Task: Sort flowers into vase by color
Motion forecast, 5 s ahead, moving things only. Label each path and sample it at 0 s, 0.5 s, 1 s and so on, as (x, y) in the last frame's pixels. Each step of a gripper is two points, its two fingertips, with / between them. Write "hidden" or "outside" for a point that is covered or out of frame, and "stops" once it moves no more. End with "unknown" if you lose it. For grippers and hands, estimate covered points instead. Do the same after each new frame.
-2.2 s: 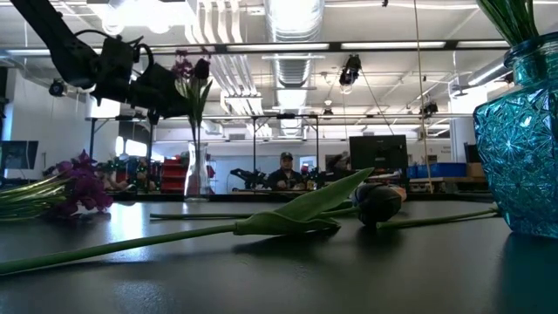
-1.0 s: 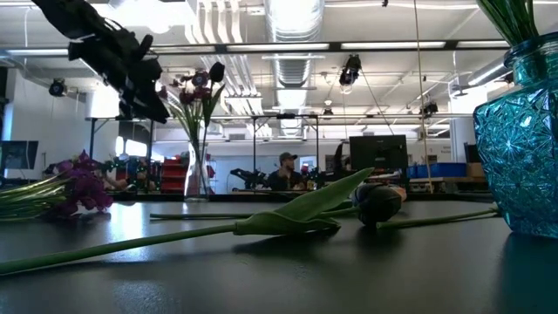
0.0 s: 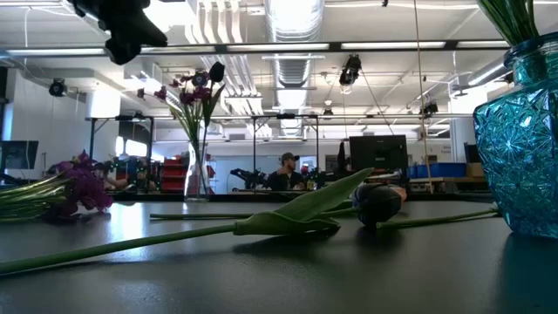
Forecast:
pale pink rose: (303, 209) (303, 209) (303, 209) (300, 209) (295, 209) (289, 209) (289, 209) (289, 209) (296, 209) (299, 208) (289, 210)
robot's left gripper: (166, 44)/(166, 42) (198, 62)/(198, 62) (259, 127)/(259, 127) (330, 167)/(331, 166) (330, 207)/(341, 205) (330, 160)/(330, 160) (328, 53)/(328, 53) (314, 148)/(320, 146) (327, 197)/(335, 196) (331, 203)/(339, 201) (341, 180)/(350, 174)

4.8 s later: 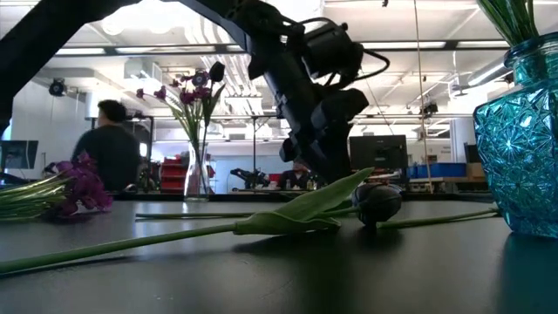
pale pink rose: (289, 209) (289, 210) (293, 196) (304, 84) (315, 28) (322, 21) (326, 20) (334, 12) (399, 13) (481, 5) hidden
robot's left gripper: (339, 184)/(348, 180) (339, 199)/(348, 195) (336, 205)/(337, 205) (347, 48)/(347, 48) outside outside outside outside outside outside outside

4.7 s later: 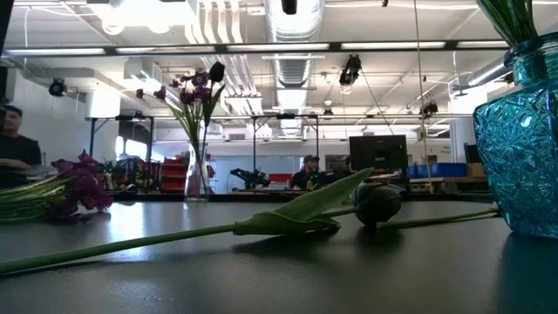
purple flower bunch: (54, 192) (54, 192) (54, 192) (54, 192) (54, 192) (54, 192) (54, 192) (54, 192) (53, 192) (53, 193) (93, 135)
robot's left gripper: outside outside outside outside outside outside (258, 28)/(258, 28) (59, 43)/(59, 43) outside outside outside

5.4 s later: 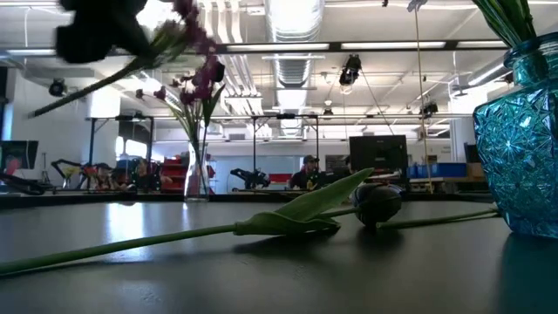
purple flower bunch: (159, 51) (213, 9) (221, 12) (215, 46) (208, 63) (212, 77) (217, 88) (217, 95) (214, 99) (210, 104) (207, 110)
robot's left gripper: (150, 61)/(151, 61) (213, 2)/(213, 2) (220, 19)/(220, 19) (217, 57)/(217, 57) (210, 79)/(210, 79) (209, 84)/(209, 84) (216, 93)/(216, 93) (217, 100)/(217, 100) (215, 103)/(215, 103) (210, 105)/(210, 104) (206, 107)/(208, 103)

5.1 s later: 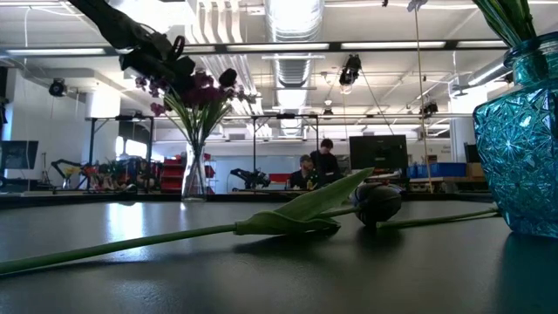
robot's left gripper: (206, 108)/(208, 103) (205, 91)/(207, 87) (199, 88)/(201, 85) (187, 54)/(190, 50) (204, 27)/(204, 27) (252, 23)/(252, 23) (277, 57)/(277, 57) (288, 106)/(288, 106) (287, 152)/(287, 152) (291, 146)/(291, 146) (301, 120)/(300, 120)

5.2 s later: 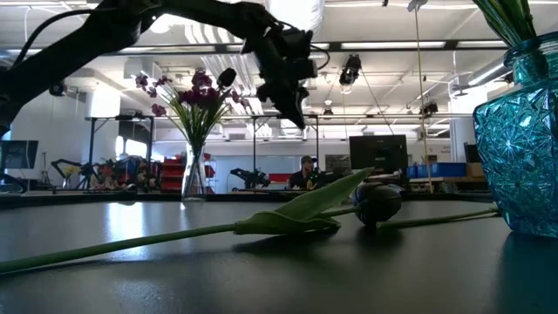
white flower bunch: (359, 195) (359, 195) (359, 195) (359, 195) (359, 195) (359, 195) (354, 189) (356, 136) (360, 86) (362, 56) (363, 31)
robot's left gripper: (301, 126)/(301, 126) (324, 95)/(324, 95) (332, 112)/(332, 112) (260, 82)/(260, 82) (223, 82)/(223, 82) (222, 79)/(222, 79) (224, 54)/(224, 54) (225, 28)/(225, 28) outside (284, 53)/(286, 43) (288, 64)/(292, 52)
robot's right gripper: outside outside (363, 17)/(363, 17) (343, 72)/(344, 74) (351, 146)/(354, 151) (350, 186)/(354, 189) (358, 189)/(359, 189) (372, 123)/(372, 123) (388, 52)/(388, 52) (384, 33)/(384, 33) (384, 26)/(384, 27)

